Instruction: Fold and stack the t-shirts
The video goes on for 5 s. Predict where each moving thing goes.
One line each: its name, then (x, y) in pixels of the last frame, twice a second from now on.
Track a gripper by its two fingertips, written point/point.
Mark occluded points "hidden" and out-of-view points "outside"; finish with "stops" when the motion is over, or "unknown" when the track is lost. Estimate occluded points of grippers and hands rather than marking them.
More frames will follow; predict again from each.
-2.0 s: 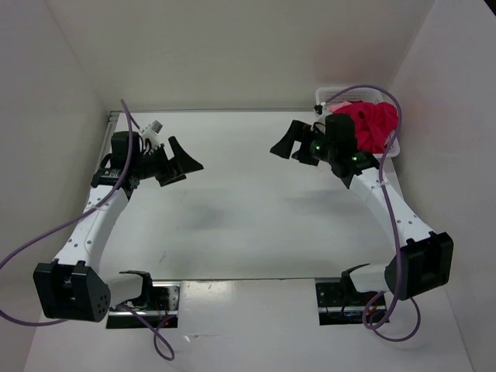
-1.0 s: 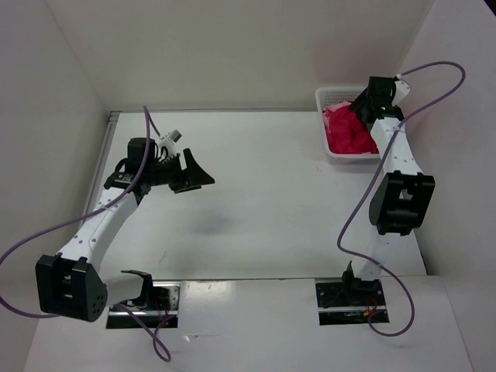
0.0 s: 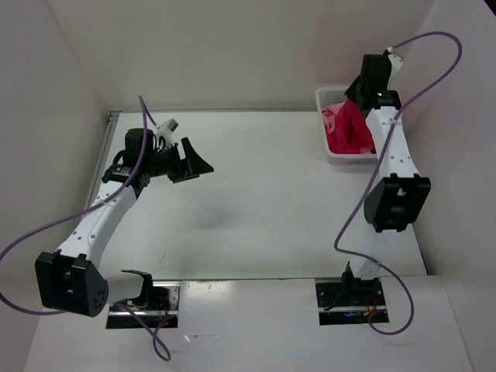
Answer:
crimson t-shirt: (357, 128) (295, 121) (247, 186) (250, 200) (250, 200) (246, 196) (208, 153) (218, 156) (217, 167) (224, 161) (224, 161)
robot's left gripper: (200, 174)/(213, 169) (178, 155)/(191, 144) (173, 178)/(187, 166) (172, 214)/(189, 202) (182, 211)/(189, 206) (185, 186)/(185, 186) (149, 100)/(149, 100) (122, 84)/(122, 84) (178, 118)/(179, 117) (162, 173)/(176, 164) (172, 201)/(180, 191)
robot's right gripper: (353, 92)/(353, 92) outside (293, 139)/(293, 139) (275, 168)/(279, 169) (256, 223)/(269, 224) (260, 217)/(260, 217) (279, 108)/(279, 108) (308, 93)/(308, 93) (264, 129)/(264, 129) (283, 189)/(283, 189) (283, 189)/(283, 189)

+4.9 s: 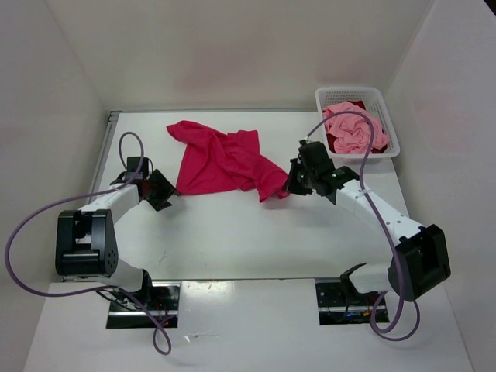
crimson t-shirt: (224, 161) (224, 161) (224, 168) (223, 170) (223, 168) (222, 162) (242, 106) (237, 135) (236, 89) (231, 86) (236, 161)
robot's left gripper: (171, 203)/(179, 193) (180, 193)/(181, 192) (148, 163)/(148, 163) (150, 184)/(150, 184) (160, 187)/(160, 187) (169, 157)/(169, 157) (100, 48)/(100, 48) (122, 73)/(122, 73) (127, 65)/(127, 65) (122, 87)/(122, 87) (152, 198)/(152, 198)
robot's right gripper: (283, 189)/(283, 189) (284, 190)/(284, 190) (275, 225)/(282, 226) (276, 226)/(287, 230) (272, 227)/(275, 229) (278, 174)/(278, 174) (357, 33)/(357, 33) (315, 30)/(315, 30) (302, 37)/(302, 37) (310, 89)/(310, 89) (304, 200)/(304, 200)

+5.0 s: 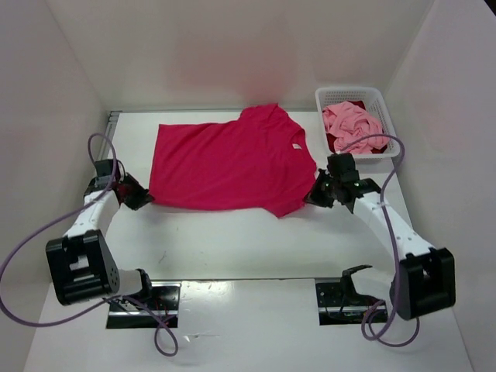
crimson t-shirt: (236, 161) (236, 164) (234, 159) (234, 153) (232, 153) (231, 153) (229, 155) (229, 157) (236, 168) (239, 171) (239, 171)
robot's left gripper: (152, 197)/(152, 197) (148, 186)/(148, 186) (151, 172)/(151, 172) (150, 170)/(155, 163) (148, 187)/(153, 180) (156, 187)/(156, 187) (147, 187)/(147, 187) (147, 188)/(147, 188) (149, 210)/(151, 206) (149, 193)/(160, 181) (197, 195)/(200, 194)
robot's right gripper: (304, 199)/(304, 199) (300, 199)/(300, 199) (291, 155)/(291, 155) (291, 143)/(294, 145) (300, 158)/(300, 158) (302, 183)/(308, 187) (306, 184)/(311, 188) (309, 184)/(309, 184) (327, 203)/(327, 203) (321, 184)/(322, 184) (276, 193)/(281, 195)

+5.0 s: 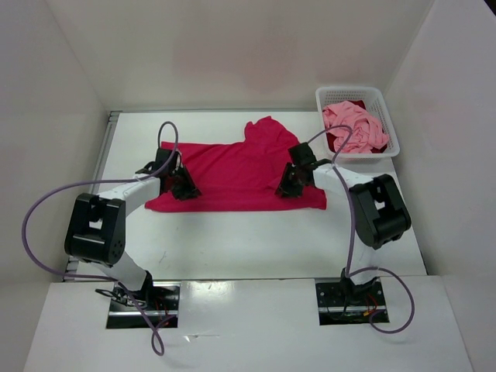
crimson t-shirt: (239, 171) (239, 171) (239, 171) (239, 171) (239, 171) (239, 171) (239, 171) (238, 173) (230, 186) (229, 193) (227, 201)
robot's left gripper: (198, 195)/(200, 194) (194, 201)/(197, 200) (191, 202)/(194, 200) (189, 195)/(192, 192) (204, 198)/(208, 196) (207, 200)/(211, 198) (202, 195)/(206, 193) (206, 204)/(207, 203) (198, 236)/(202, 234) (166, 165)/(168, 163) (139, 178)/(146, 171)
robot's right gripper: (276, 193)/(281, 195) (274, 187)/(279, 190) (272, 176)/(274, 176) (256, 166)/(263, 168) (278, 172)/(278, 172) (277, 171)/(277, 171) (277, 174)/(278, 174) (255, 201)/(255, 201) (250, 226)/(250, 226) (242, 189)/(242, 189) (249, 181)/(249, 181)

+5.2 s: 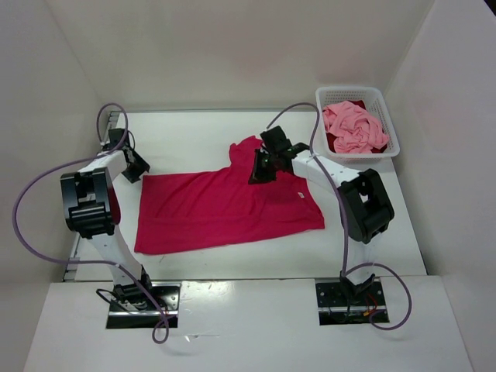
crimson t-shirt: (226, 203) (227, 201) (229, 195) (229, 194) (229, 193) (229, 193) (229, 193) (229, 193) (229, 193) (228, 197) (228, 204)
robot's left gripper: (139, 178)/(146, 172) (147, 175)/(147, 175) (157, 150)/(157, 150) (157, 153)/(157, 153) (157, 155)/(157, 155) (157, 158)/(157, 158) (158, 158)/(158, 158) (158, 158)/(158, 158) (158, 161)/(158, 161) (148, 162)/(148, 162) (145, 184)/(145, 184)
robot's right gripper: (249, 182)/(249, 182) (249, 161)/(253, 162) (260, 121)/(266, 123) (262, 134)/(268, 136) (261, 136)/(261, 136) (260, 122)/(271, 125) (262, 135)/(271, 138) (261, 135)/(265, 136) (264, 132)/(264, 132) (282, 149)/(282, 149) (296, 199)/(296, 199)

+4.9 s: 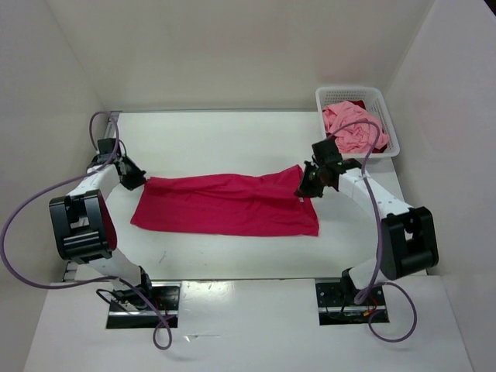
robot's left gripper: (145, 181)/(145, 181) (137, 187)/(142, 181) (174, 178)/(177, 176) (162, 199)/(165, 197) (158, 198)/(161, 195) (158, 178)/(160, 175) (217, 189)/(220, 187) (213, 190)/(216, 189) (236, 186)/(239, 185) (261, 206)/(264, 206) (260, 198)/(264, 198)
robot's right gripper: (295, 194)/(295, 194) (290, 216)/(297, 219) (272, 194)/(276, 195) (262, 199)/(269, 199) (264, 216)/(264, 216) (253, 226)/(261, 225) (260, 220)/(260, 220) (261, 238)/(261, 238) (270, 218)/(278, 217) (268, 224)/(272, 224) (267, 234)/(275, 234)

